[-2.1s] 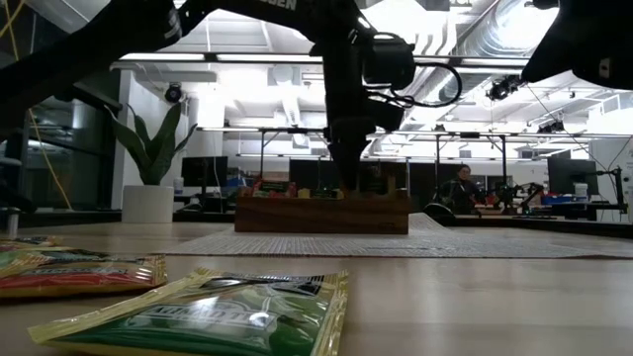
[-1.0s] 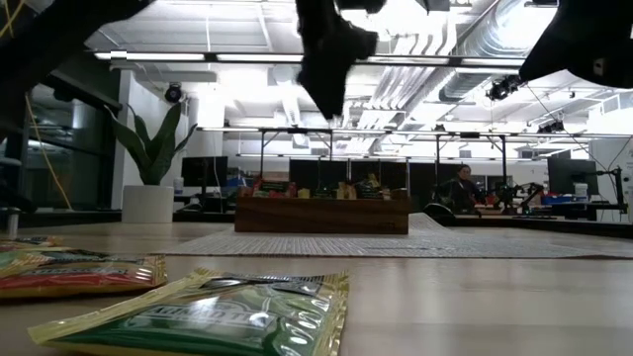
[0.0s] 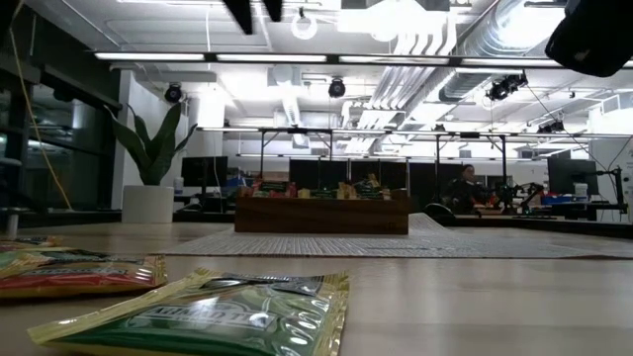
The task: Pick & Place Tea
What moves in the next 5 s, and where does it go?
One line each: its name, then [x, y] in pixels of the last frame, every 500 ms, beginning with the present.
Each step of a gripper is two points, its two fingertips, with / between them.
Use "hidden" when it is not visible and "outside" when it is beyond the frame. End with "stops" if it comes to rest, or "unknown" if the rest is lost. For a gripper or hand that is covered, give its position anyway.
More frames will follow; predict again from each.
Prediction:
dark green tea packet: [213, 314] [213, 314] [213, 314] [213, 314] [224, 305] [222, 301] [220, 301] [220, 301] [220, 301] [217, 298] [214, 298]
robot's left gripper: [248, 21]/[273, 8] [161, 18]/outside [104, 17]/outside [116, 39]/[118, 34] [133, 244]/[134, 244] [140, 339]/[140, 339] [141, 343]/[141, 343] [133, 348]/[133, 348] [128, 352]/[128, 352] [135, 348]/[135, 348] [143, 303]/[157, 295]
robot's right gripper: [561, 50]/[561, 50] outside outside outside [389, 44]/[389, 44] [424, 135]/[419, 168] [333, 142]/[354, 213] [317, 212]/[352, 285] [308, 210]/[339, 274] [323, 247]/[324, 249] [325, 251]/[325, 251]

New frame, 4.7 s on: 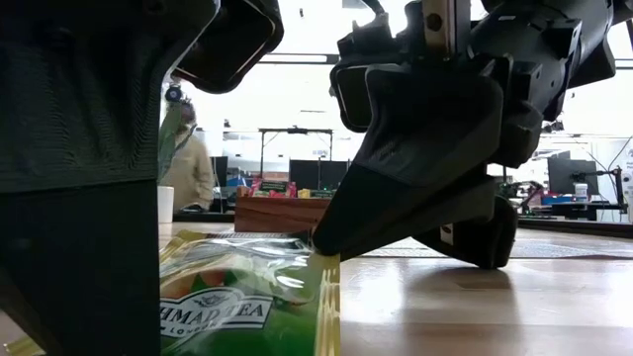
dark green tea packet: [216, 297] [213, 300] [291, 271] [342, 55] [350, 31] [335, 90] [321, 159] [319, 178] [320, 190] [320, 200] [320, 203]
robot's left gripper: [146, 343]/[146, 343] [113, 249]/[142, 221] [96, 63]/[130, 18] [82, 15]/outside [164, 2]/outside [181, 77]/[193, 50] [180, 50]/[175, 13] [170, 48]/[159, 8] [162, 38]/outside [162, 38]/outside [148, 70]/[138, 29]
robot's right gripper: [324, 249]/[324, 249] [326, 252]/[326, 252] [363, 238]/[363, 238] outside outside [356, 77]/[356, 77] [334, 145]/[334, 145] [335, 158]/[335, 158] [336, 174]/[336, 174] [335, 172]/[337, 175] [332, 128]/[336, 138]

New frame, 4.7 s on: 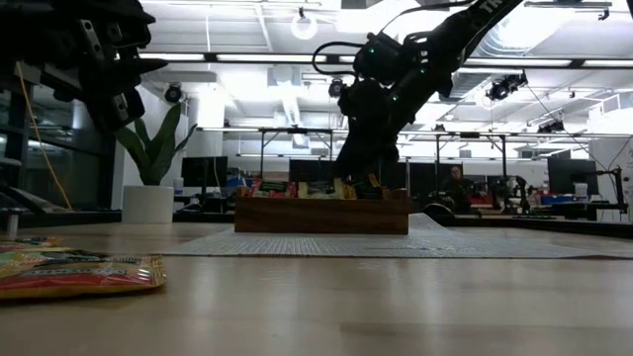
red-orange tea packet: [77, 275] [77, 275] [77, 275] [77, 275] [77, 275] [71, 278] [99, 276] [159, 266] [199, 259] [211, 258] [221, 257]
robot's left gripper: [160, 43]/[147, 1] [132, 64]/[120, 19] [118, 46]/outside [16, 172]/[95, 128] [50, 195]/[126, 179] outside/[62, 279] [17, 294]/[21, 313] [108, 265]/[90, 289] [169, 248]/[155, 272] [183, 247]/[174, 270] [187, 248]/[181, 269]
robot's right gripper: [334, 168]/[338, 174] [332, 109]/[334, 121] [337, 85]/[334, 102] [366, 71]/[355, 90] [385, 65]/[370, 87] [394, 86]/[381, 104] [414, 87]/[398, 109] [400, 115]/[405, 153] [353, 156]/[367, 202] [280, 206]/[307, 258] [288, 231]/[303, 259]

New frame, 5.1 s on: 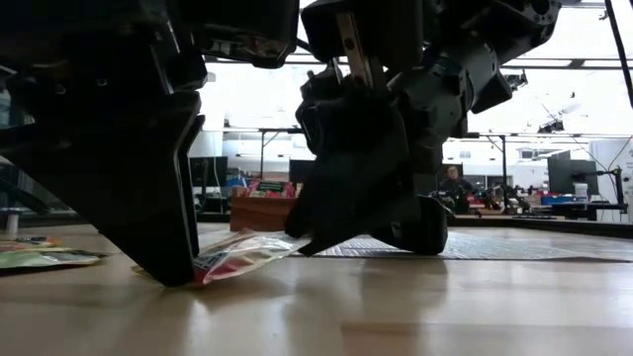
red-orange tea packet: [223, 257] [270, 196] [317, 136] [360, 89] [383, 98] [407, 106] [413, 111] [402, 110] [382, 130] [367, 176] [370, 186]
robot's left gripper: [187, 247]/[181, 269] [153, 245]/[143, 263] [101, 121]/[102, 127] [134, 88]/[153, 84] [270, 94]/[292, 82] [439, 65]/[456, 36] [444, 50]/[450, 21] outside outside [242, 23]/outside [240, 20]/outside
robot's right gripper: [294, 239]/[302, 253] [315, 247]/[315, 248] [342, 179]/[342, 180] [410, 65]/[410, 65] [441, 84]/[441, 84] [439, 100]/[439, 100] [436, 104]/[436, 104] [426, 102]/[426, 102] [404, 128]/[404, 128] [385, 168]/[385, 168] [390, 182]/[390, 182]

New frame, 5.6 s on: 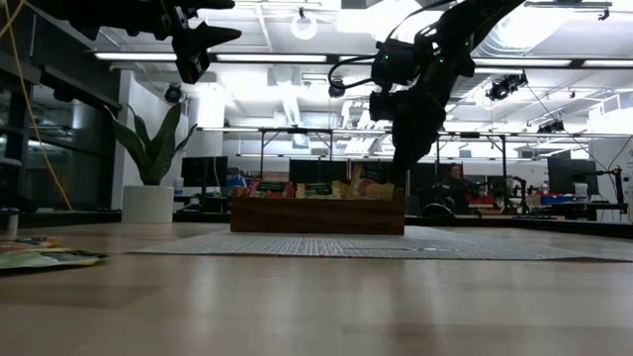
red-orange tea packet: [372, 188] [371, 199] [370, 206] stops
robot's left gripper: [238, 19]/outside [230, 19]/outside [203, 22]/outside [164, 68]/[161, 41] [119, 65]/[118, 35] [93, 94]/[102, 62] [89, 89]/[98, 55] [55, 98]/[64, 62] outside outside outside
robot's right gripper: [391, 182]/[391, 182] [391, 179]/[391, 179] [390, 171]/[391, 178] [391, 84]/[394, 94] [390, 22]/[393, 37] outside outside outside outside outside outside

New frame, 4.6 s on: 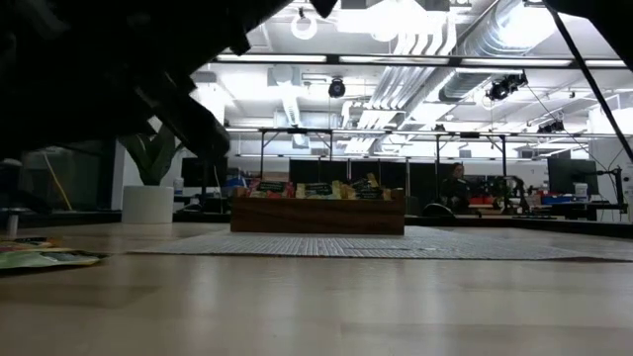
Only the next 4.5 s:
robot's left gripper: outside outside outside outside/[3, 124] [23, 222]/[43, 199] [37, 212]/[52, 180] [23, 228]/[39, 194] [33, 227]/[49, 192] [36, 220]/[44, 204] [50, 212]/[50, 212]

